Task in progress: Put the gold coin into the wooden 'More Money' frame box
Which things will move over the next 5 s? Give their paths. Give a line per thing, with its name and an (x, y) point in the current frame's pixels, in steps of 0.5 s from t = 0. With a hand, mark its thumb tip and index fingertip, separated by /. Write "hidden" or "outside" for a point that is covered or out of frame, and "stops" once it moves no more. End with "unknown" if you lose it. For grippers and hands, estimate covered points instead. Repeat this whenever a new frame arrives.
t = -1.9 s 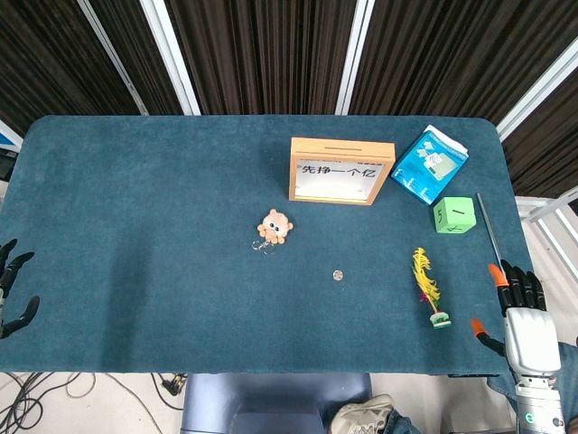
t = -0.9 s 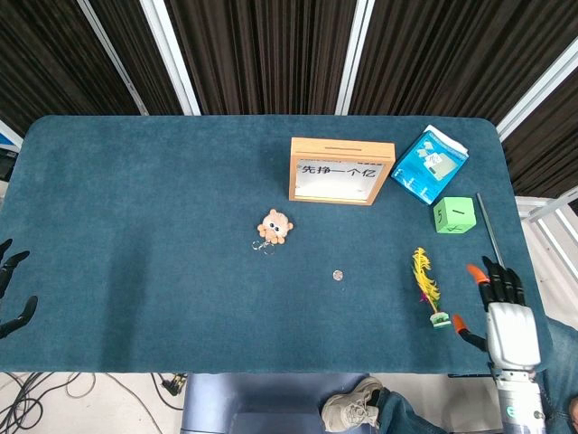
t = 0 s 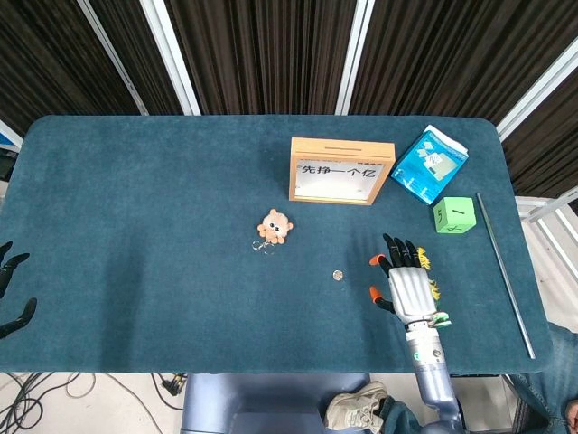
small metal coin: (338, 275) (338, 275) (338, 275) (338, 275) (338, 275) (338, 275) (338, 275) (337, 277) (336, 277) (336, 271) (352, 240)
right robot hand: (372, 288)/(371, 263) (364, 286)/(361, 265) (350, 284)/(346, 265) (342, 286)/(338, 269) (341, 287)/(336, 272) (340, 287)/(335, 274) (338, 284)/(335, 275) (337, 281)/(335, 276) (336, 278)/(335, 275) (335, 273)/(335, 269) (352, 242)/(352, 237)

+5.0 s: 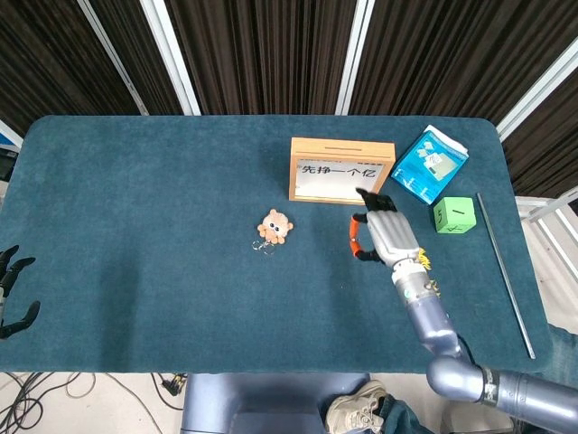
small metal coin: (352, 240) (343, 183) (354, 147) (351, 140) (348, 138) (343, 142) (344, 143) (342, 142) (341, 143) (331, 172) (324, 192)
right robot hand: (352, 242)/(352, 237) (343, 185)/(343, 180) (354, 149)/(354, 144) (352, 142)/(352, 136) (348, 140)/(349, 135) (343, 145)/(344, 140) (344, 146)/(345, 140) (343, 146)/(344, 140) (342, 146)/(343, 139) (343, 148)/(344, 141) (347, 142)/(346, 127)

